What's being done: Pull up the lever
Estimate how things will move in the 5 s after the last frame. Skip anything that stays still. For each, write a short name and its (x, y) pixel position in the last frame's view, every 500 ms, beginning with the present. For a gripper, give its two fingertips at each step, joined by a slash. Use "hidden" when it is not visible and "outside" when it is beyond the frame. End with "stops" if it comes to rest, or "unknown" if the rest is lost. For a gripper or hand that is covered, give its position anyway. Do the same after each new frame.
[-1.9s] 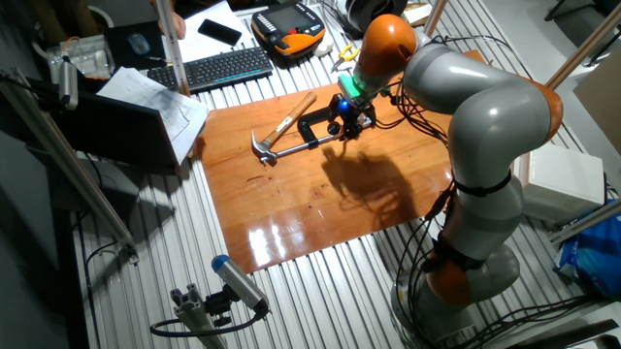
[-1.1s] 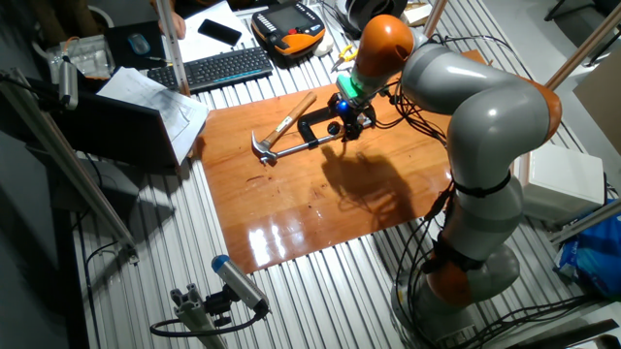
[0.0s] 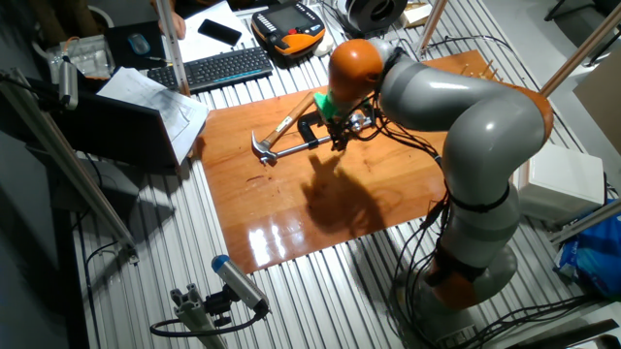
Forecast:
gripper: (321, 127)/(333, 148) (320, 130)/(331, 146) (323, 134)/(329, 142) (328, 136)/(328, 136) (329, 136)/(329, 136) (327, 133)/(330, 138) (328, 125)/(338, 137) (330, 122)/(343, 135) stops

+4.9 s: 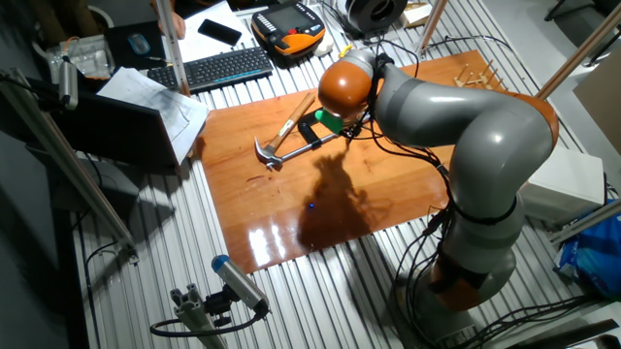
gripper: (334, 123)/(344, 131) (334, 123)/(345, 130) (335, 123)/(345, 130) (337, 118)/(347, 125) (347, 109)/(357, 116) (352, 103)/(362, 111) (352, 103)/(362, 110) (356, 100)/(366, 108) (362, 98)/(371, 106) stops

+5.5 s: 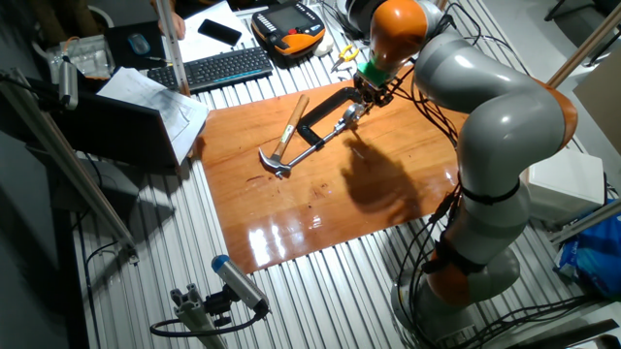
black C-clamp: (322, 123) (325, 127) (327, 130) (328, 133) stops
silver valve with lever: (352, 114) (356, 119) (359, 123) (360, 126) stops
gripper: (361, 98)/(370, 106) (363, 100)/(372, 108) (364, 103)/(373, 110) (364, 106)/(373, 114) (362, 111)/(371, 119) (362, 113)/(371, 121) (361, 111)/(370, 119) (363, 110)/(371, 118) (367, 108)/(376, 115) stops

